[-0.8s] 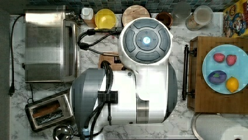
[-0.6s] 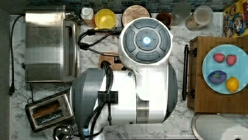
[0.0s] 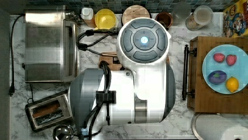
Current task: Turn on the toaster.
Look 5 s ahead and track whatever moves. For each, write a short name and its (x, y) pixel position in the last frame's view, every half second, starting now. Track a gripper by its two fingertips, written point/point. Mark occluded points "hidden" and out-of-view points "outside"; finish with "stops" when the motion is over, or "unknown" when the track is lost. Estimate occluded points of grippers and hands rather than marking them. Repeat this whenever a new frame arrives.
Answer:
gripper: (136, 61)/(131, 61) (135, 66)/(131, 66) (134, 86)/(129, 86) (127, 99)/(123, 99) (113, 108)/(110, 109) (100, 109)/(96, 110) (91, 105)/(87, 106) (82, 103)/(78, 104) (75, 102)/(71, 103) (80, 100)/(76, 101) (82, 103)/(79, 104)

